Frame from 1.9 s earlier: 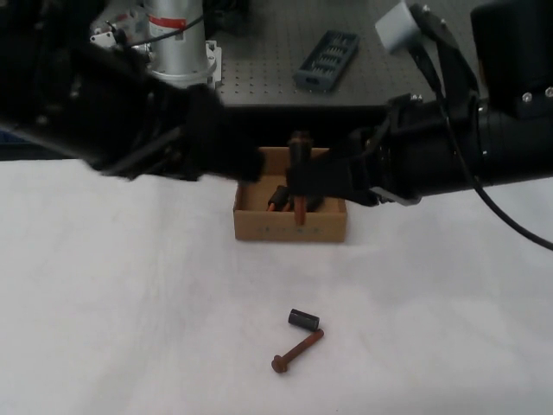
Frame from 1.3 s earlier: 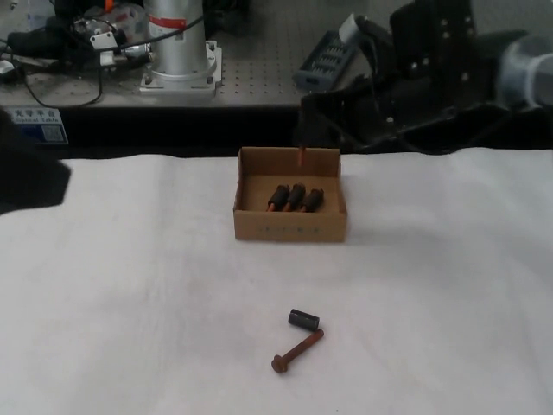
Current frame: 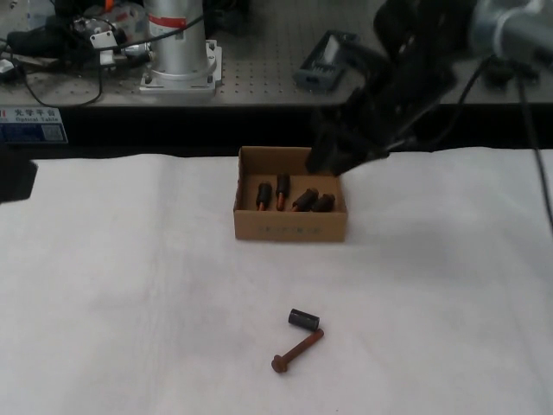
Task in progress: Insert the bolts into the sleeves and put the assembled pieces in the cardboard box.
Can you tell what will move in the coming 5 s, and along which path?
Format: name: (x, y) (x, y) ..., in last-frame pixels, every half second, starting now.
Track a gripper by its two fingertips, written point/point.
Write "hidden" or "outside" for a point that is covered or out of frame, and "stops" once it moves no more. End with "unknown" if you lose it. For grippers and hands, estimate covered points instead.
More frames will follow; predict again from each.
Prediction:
black sleeve: (303, 320) (303, 320) (303, 320) (303, 320) (303, 320) (303, 320) (303, 320) hidden hidden hidden (457, 266)
robot's left gripper: outside/(10, 117) outside/(44, 97) (25, 105)/(78, 118) (24, 112)/(76, 127) outside/(51, 245) (26, 230)/(75, 245) (40, 230)/(87, 245) (41, 230)/(87, 245) (44, 232)/(90, 247) (122, 230)/(161, 242) (177, 232)/(215, 224)
robot's right gripper: (313, 162)/(333, 165) (329, 186)/(352, 183) (395, 289)/(418, 276) (382, 258)/(405, 242) (340, 295)/(359, 280) (294, 305)/(306, 284) (303, 329)/(311, 305) (302, 327)/(308, 308) (324, 327)/(327, 319) (356, 271)/(360, 262) (495, 289)/(501, 280)

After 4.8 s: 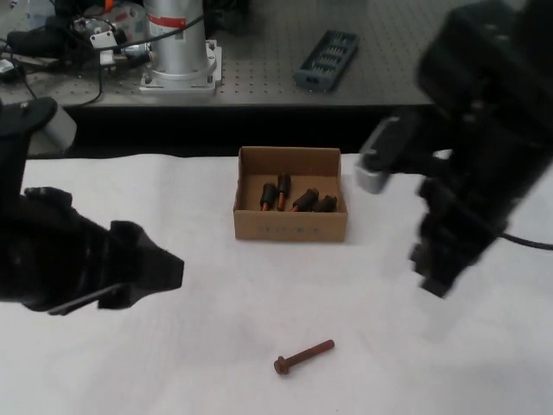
black sleeve: (421, 257) (510, 280) (528, 280) (527, 275) (523, 271) (522, 270) (521, 270) (521, 270) (521, 270) (519, 274) (514, 284)
robot's left gripper: (139, 226)/(178, 228) (255, 304)/(292, 285) (310, 336)/(318, 314) (316, 355)/(320, 340) (315, 345)/(320, 329) (314, 314)/(335, 310) (281, 329)/(296, 345) (290, 308)/(302, 327) (302, 307)/(313, 324) (300, 313)/(311, 330) (300, 320)/(311, 338)
robot's right gripper: (439, 272)/(444, 263) (534, 304)/(539, 293) (536, 295)/(542, 285) (534, 292)/(540, 282) (532, 288)/(538, 278) (527, 287)/(534, 277) (527, 287)/(534, 277) (527, 287)/(534, 277) (527, 287)/(534, 277) (523, 288)/(529, 278) (518, 296)/(524, 286)

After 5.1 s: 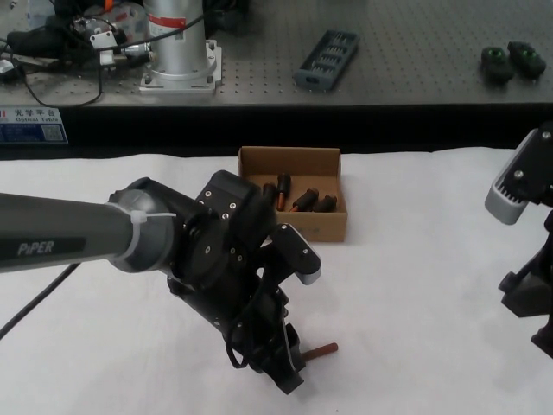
black sleeve: (513, 286) (516, 289) (519, 292) (519, 292) (519, 292) (520, 294) (526, 304) (534, 319) stops
rusty bolt: (306, 357) (297, 362) (288, 367) (254, 369) (221, 372) (200, 373) stops
robot's left gripper: (302, 319)/(312, 337) (306, 328)/(316, 345) (303, 330)/(308, 344) (230, 296)/(221, 311) (220, 317)/(206, 324) (238, 319)/(204, 340) (217, 294)/(208, 334) (197, 323)/(237, 316) (186, 348)/(219, 325) (219, 350)/(250, 329) (216, 347)/(241, 331)
robot's right gripper: (519, 306)/(525, 296) (524, 310)/(530, 300) (525, 310)/(531, 300) (525, 310)/(531, 300) (525, 310)/(531, 300) (525, 310)/(531, 300) (534, 326)/(541, 316) (542, 339)/(549, 330) stops

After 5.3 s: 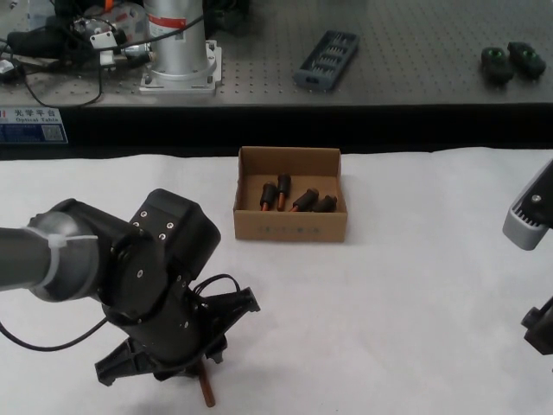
black sleeve: (536, 321) (511, 315) (465, 283) (347, 213) (284, 193) (284, 191) (283, 188) (287, 173) (290, 173) (295, 175) (299, 176)
rusty bolt: (202, 373) (216, 345) (230, 295) (253, 116) (275, 131) (274, 131) (273, 128) (283, 130) (286, 131) (289, 132) (292, 134)
robot's left gripper: (210, 338)/(230, 327) (217, 337)/(224, 333) (240, 260)/(247, 258) (248, 69)/(253, 64) (271, 79)/(275, 75) (271, 79)/(275, 75) (271, 79)/(275, 75) (278, 75)/(283, 72) (279, 73)/(284, 70) (285, 86)/(290, 84) (285, 89)/(290, 87)
robot's right gripper: (543, 341)/(549, 331) (543, 341)/(549, 331) (458, 285)/(465, 280) (335, 219)/(342, 215) (277, 197)/(284, 195) (279, 195)/(286, 194) (280, 191)/(287, 190) (283, 174)/(291, 174) (295, 166)/(302, 167) (294, 171)/(299, 172) (304, 174)/(309, 176)

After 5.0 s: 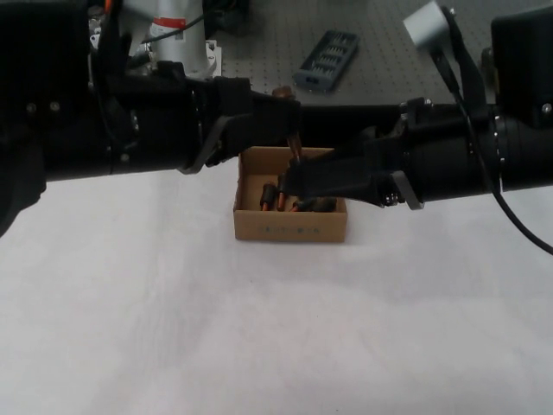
black sleeve: (299, 176) (300, 181) (297, 178) (294, 174) (294, 170) (298, 167) (305, 152) (313, 136) (318, 122) (309, 124) (298, 155)
rusty bolt: (292, 134) (293, 139) (290, 136) (288, 131) (287, 125) (290, 124) (302, 127) (313, 130) (321, 131) (311, 133) (300, 162)
robot's left gripper: (285, 89)/(290, 87) (286, 92)/(291, 90) (283, 87)/(289, 85) (279, 87)/(285, 85) (277, 84)/(283, 82) (278, 82)/(284, 80) (283, 91)/(288, 89) (280, 102)/(298, 93) (216, 89)/(237, 66) (24, 124)/(51, 99) outside/(6, 136)
robot's right gripper: (304, 174)/(309, 176) (306, 177)/(311, 178) (302, 170)/(307, 172) (299, 162)/(303, 165) (297, 162)/(301, 164) (301, 159)/(305, 159) (302, 152)/(305, 150) (310, 133)/(313, 131) (330, 116)/(335, 115) (296, 123)/(302, 124) (302, 164)/(308, 167)

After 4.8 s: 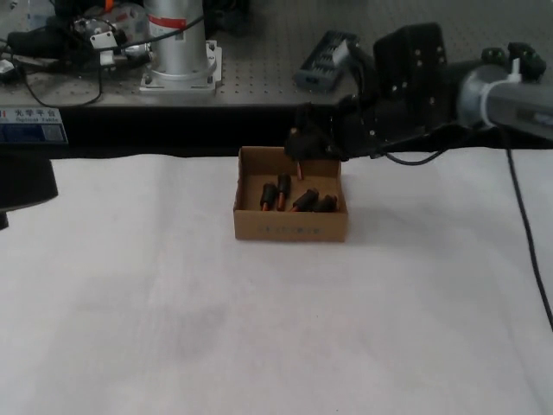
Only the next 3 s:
black sleeve: (296, 147) (302, 167) (303, 178) (304, 188) (304, 193) stops
rusty bolt: (297, 153) (304, 176) (303, 185) (301, 194) (301, 197) stops
robot's left gripper: outside/(17, 133) outside/(2, 137) outside/(2, 137) outside/(1, 155) (73, 390)/(100, 386) outside outside
robot's right gripper: (296, 148)/(302, 151) (299, 167)/(308, 171) (307, 180)/(323, 184) (331, 231)/(350, 227) (426, 402)/(451, 396) outside outside

